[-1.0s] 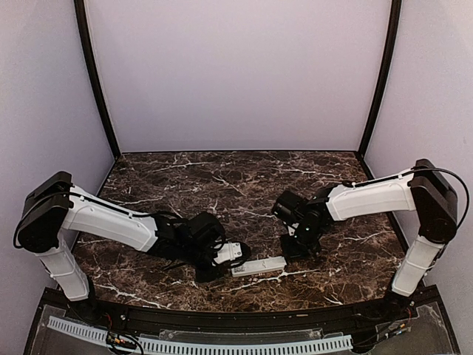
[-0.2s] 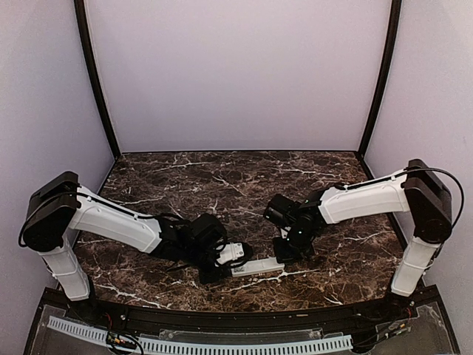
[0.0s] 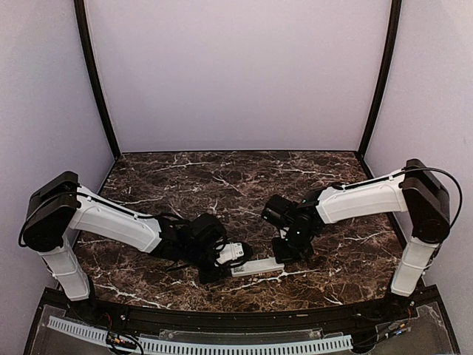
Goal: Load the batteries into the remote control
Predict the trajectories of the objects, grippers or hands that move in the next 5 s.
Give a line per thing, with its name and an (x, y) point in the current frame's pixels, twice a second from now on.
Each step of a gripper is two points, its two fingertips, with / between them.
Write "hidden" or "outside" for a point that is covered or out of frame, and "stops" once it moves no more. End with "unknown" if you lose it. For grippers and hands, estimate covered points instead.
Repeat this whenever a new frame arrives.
white remote control: (257, 266) (257, 266) (257, 266) (257, 266) (257, 266) (255, 262) (235, 215) (206, 178) (203, 172) (202, 220) (201, 242)
robot's left gripper: (230, 275)/(230, 275) (230, 275)/(230, 275) (225, 272)/(225, 272) (184, 199)/(206, 220) (169, 195)/(194, 211) (169, 197)/(195, 213) (169, 189)/(186, 205) (204, 173)/(211, 197) (207, 175)/(210, 181) (198, 214)/(208, 214) (196, 241)/(208, 241)
robot's right gripper: (283, 263)/(283, 263) (283, 263)/(283, 263) (293, 260)/(293, 260) (254, 232)/(270, 210) (240, 280)/(238, 253) (242, 277)/(241, 266) (220, 232)/(221, 223) (200, 163)/(201, 156) (197, 159)/(203, 146) (240, 157)/(272, 155) (246, 176)/(279, 171)

